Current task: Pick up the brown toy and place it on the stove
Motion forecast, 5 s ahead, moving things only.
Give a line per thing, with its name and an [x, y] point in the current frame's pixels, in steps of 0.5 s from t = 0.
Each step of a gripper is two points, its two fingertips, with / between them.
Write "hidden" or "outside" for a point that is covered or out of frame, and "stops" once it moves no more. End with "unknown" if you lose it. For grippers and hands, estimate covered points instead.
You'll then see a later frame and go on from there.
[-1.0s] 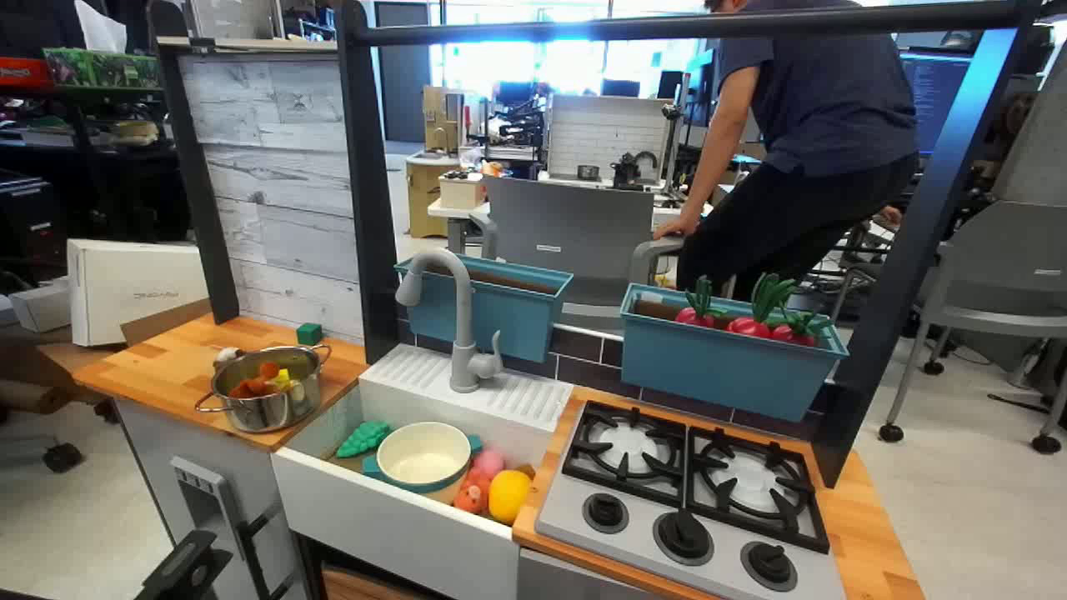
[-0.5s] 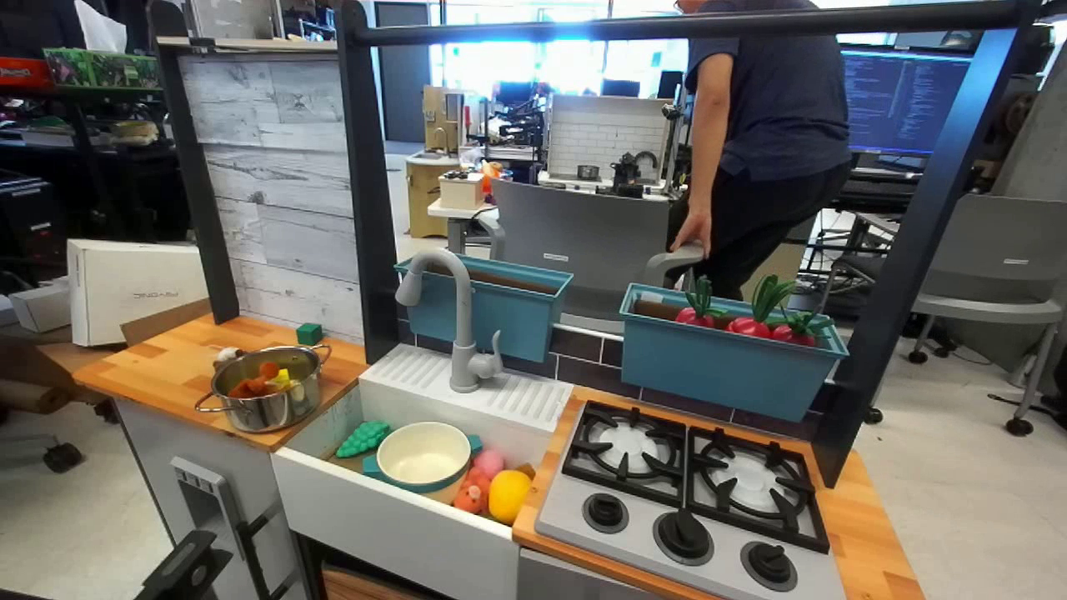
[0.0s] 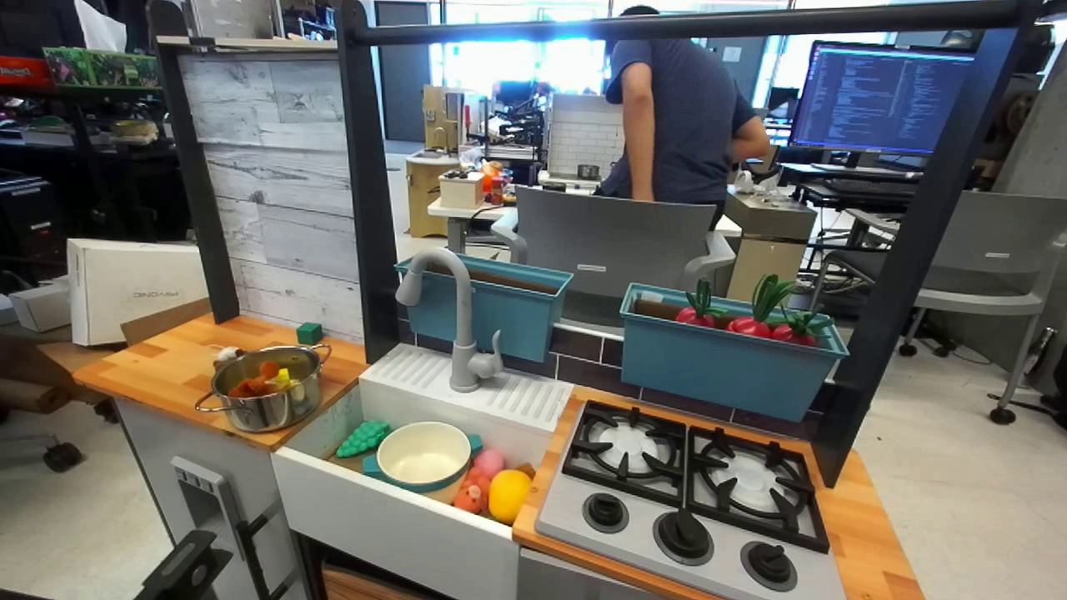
brown and white plush eagle: [228, 362] [228, 362] [228, 362] [228, 362] [228, 362] [228, 362] [228, 362] [229, 360] [231, 342] [240, 331] [251, 319]
steel pot with toy food: [267, 387] [267, 387] [267, 387] [267, 387] [267, 387] [267, 382] [268, 372] [267, 364] [249, 375] stops
gripper: outside [92, 254]/outside [211, 295]/[148, 290] [241, 325]/[189, 318] [244, 340]/[191, 331] [249, 356]/[195, 347] [247, 368]/[202, 361] [233, 368]/[219, 366] [232, 358]/[227, 357] [241, 346]/[236, 345] [250, 326]/[245, 325]

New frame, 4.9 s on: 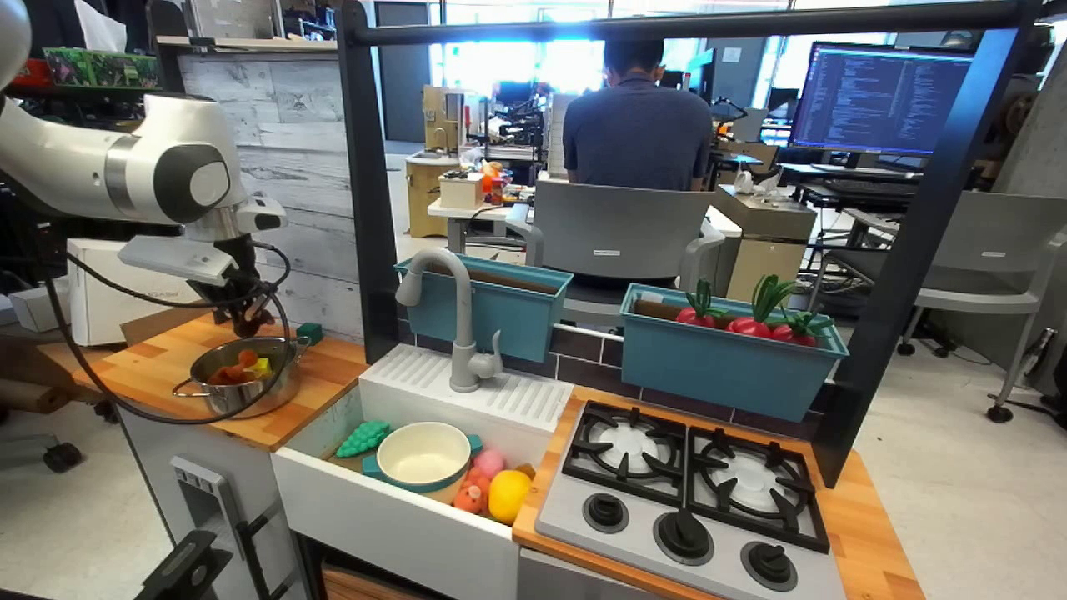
brown and white plush eagle: [250, 322] [253, 312] [243, 318] [285, 358] [400, 371] [508, 381] [589, 379] [636, 413] [639, 473] [637, 498] [637, 498]
gripper: [250, 330]/[245, 329] [252, 318]/[247, 317] [238, 326]/[233, 325] [272, 372]/[267, 371] [370, 396]/[367, 393] [499, 394]/[497, 390] [585, 380]/[584, 376] [625, 425]/[626, 420] [620, 450]/[636, 429] stops

